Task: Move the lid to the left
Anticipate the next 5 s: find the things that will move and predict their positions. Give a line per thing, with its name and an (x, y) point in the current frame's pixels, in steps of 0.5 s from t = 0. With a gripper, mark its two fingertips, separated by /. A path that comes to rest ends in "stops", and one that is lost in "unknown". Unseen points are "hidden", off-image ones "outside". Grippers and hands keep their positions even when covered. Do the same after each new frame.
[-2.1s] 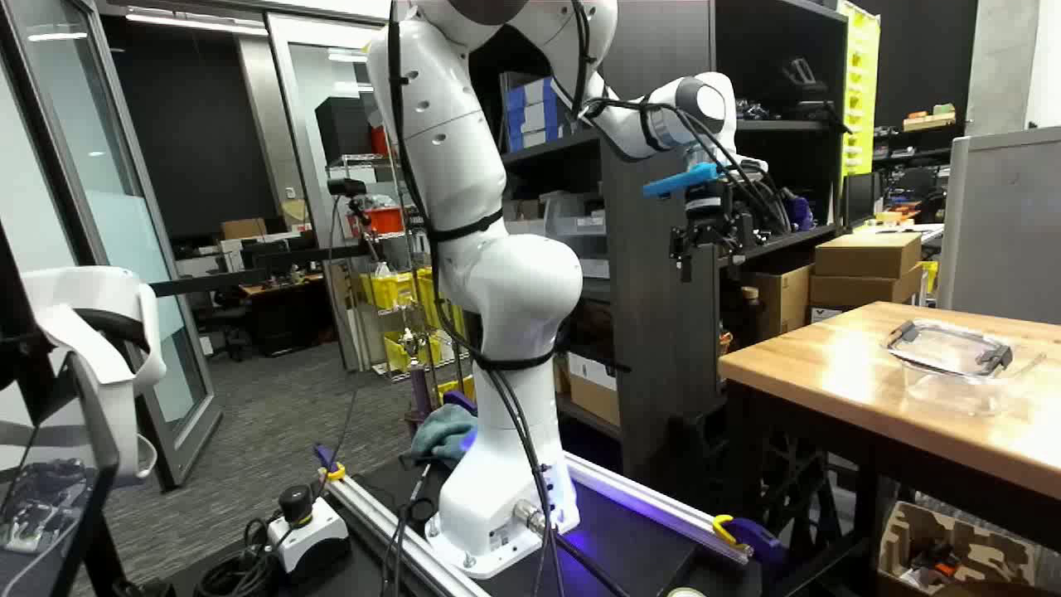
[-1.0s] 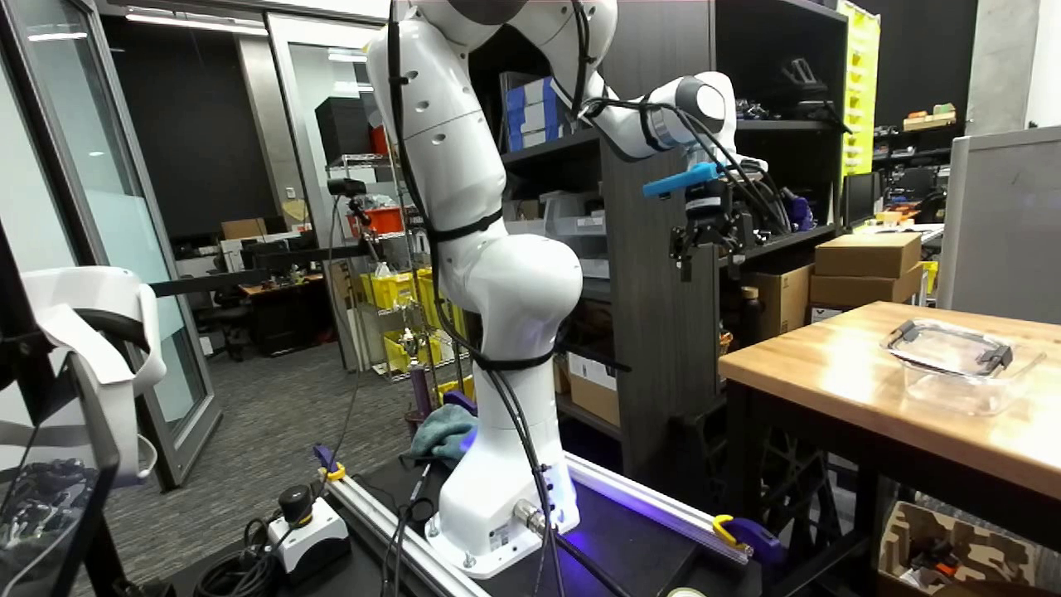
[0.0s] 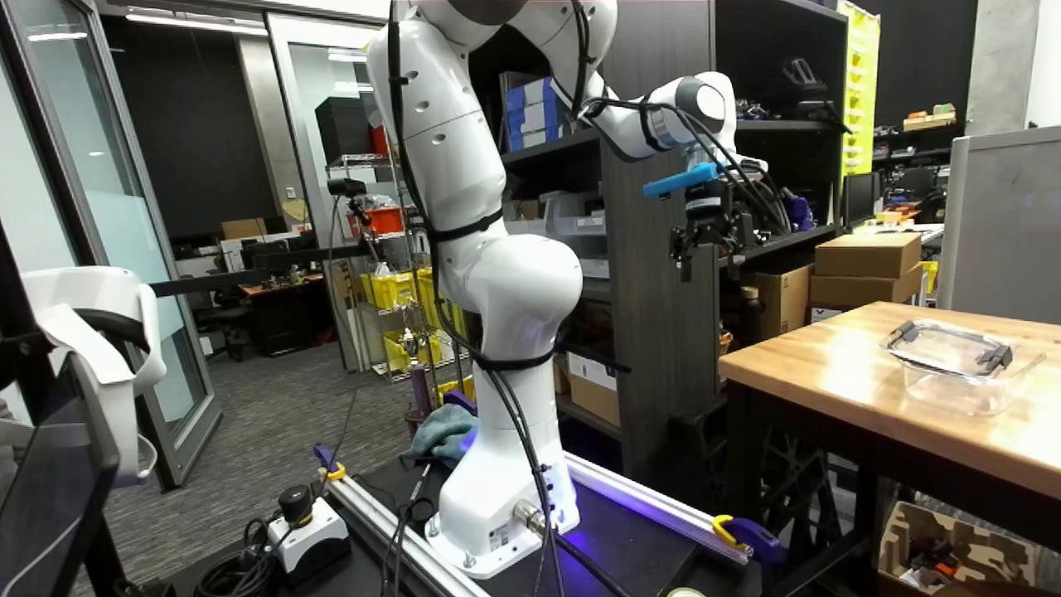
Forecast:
gripper: (733, 279)/(689, 282) (733, 280)/(689, 283) (738, 279)/(695, 280) (765, 281)/(725, 280) (798, 294)/(758, 293) (804, 296)/(763, 295) (814, 298)/(774, 298) (819, 309)/(781, 308) (843, 310)/(805, 307) (874, 312)/(833, 312) (878, 316)/(834, 321)

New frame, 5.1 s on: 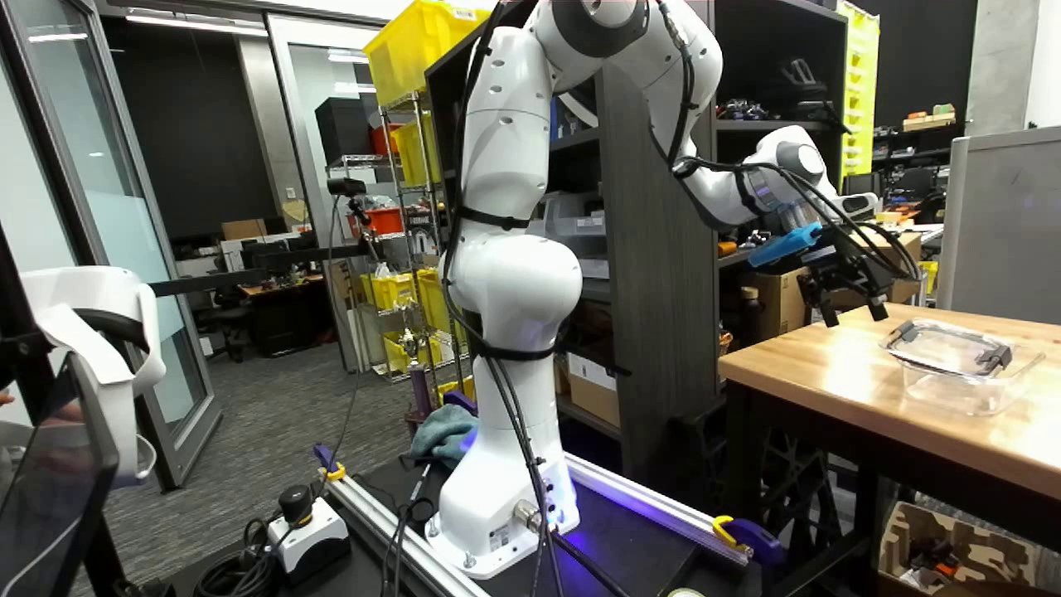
gripper: (882, 318)/(837, 324) (877, 331)/(830, 338) (884, 323)/(836, 331) (894, 316)/(845, 325) (896, 319)/(847, 327) (907, 324)/(859, 331) (918, 329)/(870, 335) (918, 331)/(878, 336) (908, 337)/(892, 338) stops

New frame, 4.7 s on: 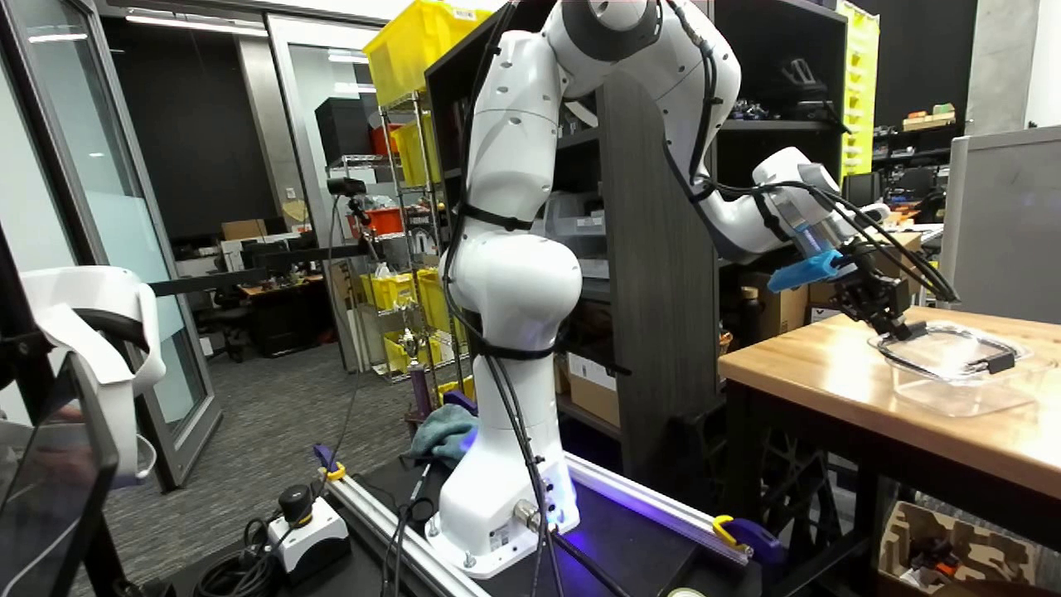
clear lid with grey clips: (947, 352) (920, 348) (894, 342) (890, 326) (919, 297) (936, 279) (865, 307) (821, 330) (824, 327) (814, 305) (828, 289)
clear plastic container: (961, 376) (937, 372) (922, 369) (919, 368) (925, 366) (925, 366) (886, 350) (843, 332) (859, 338) (865, 338) (879, 340)
gripper: (906, 336)/(893, 337) (884, 334)/(870, 335) (846, 318)/(834, 318) (860, 310)/(848, 309) (909, 263)/(897, 261) (937, 235)/(925, 234) (836, 289)/(827, 286) (799, 306)/(790, 302) (803, 309)/(794, 306) (790, 277)/(781, 273) (811, 264)/(802, 260)

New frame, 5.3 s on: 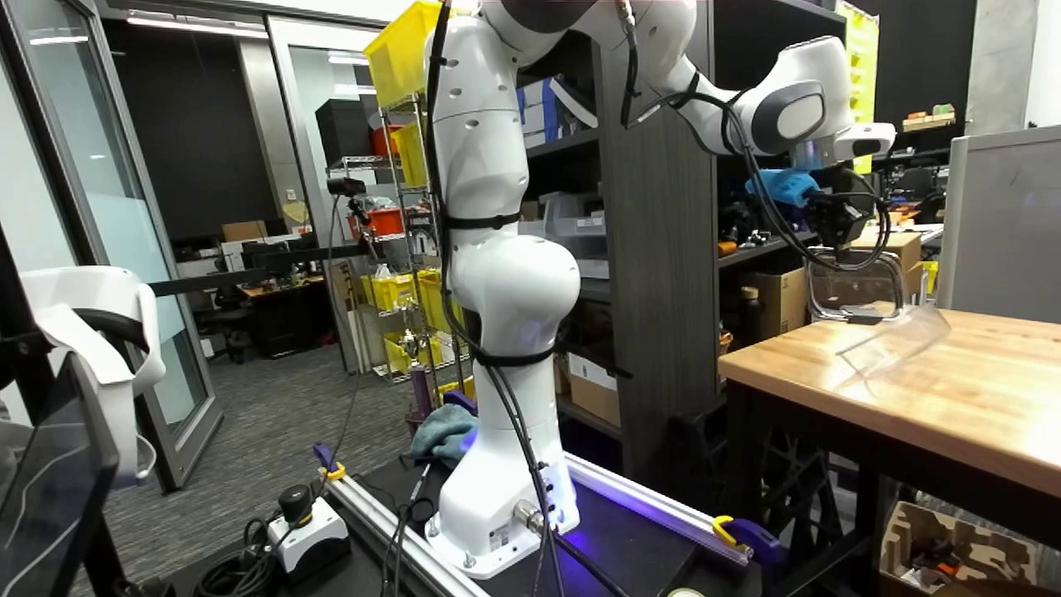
clear lid with grey clips: (855, 285) (873, 301) (842, 306) (820, 308) (812, 308) (810, 283) (794, 281) (787, 283) (792, 287) (818, 308) (823, 323)
clear plastic container: (894, 343) (932, 362) (908, 360) (895, 361) stops
gripper: (843, 259)/(833, 255) (880, 270)/(871, 266) (810, 284)/(802, 278) (809, 284)/(801, 279) (790, 289)/(781, 283) (807, 253)/(798, 248) (791, 254)/(781, 249) (766, 258)/(757, 253) (787, 262)/(778, 258) (810, 284)/(800, 280) (826, 291)/(815, 288)

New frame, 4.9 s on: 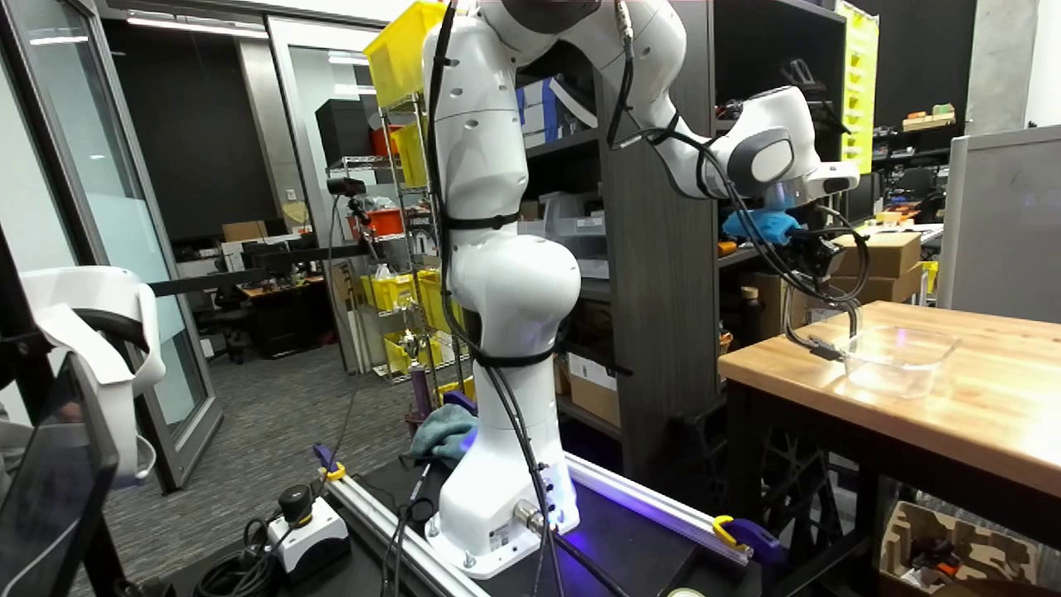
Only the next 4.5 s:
clear lid with grey clips: (822, 322) (827, 329) (832, 337) (819, 344) (796, 351) (789, 358) stops
clear plastic container: (897, 362) (913, 364) (929, 366) stops
gripper: (823, 290)/(812, 287) (845, 294)/(834, 291) (833, 304)/(822, 301) (803, 318)/(794, 317) (763, 338)/(754, 336) (763, 338)/(745, 335) (763, 338)/(745, 335) (763, 338)/(745, 335) (776, 322)/(746, 315) (779, 304)/(748, 293)

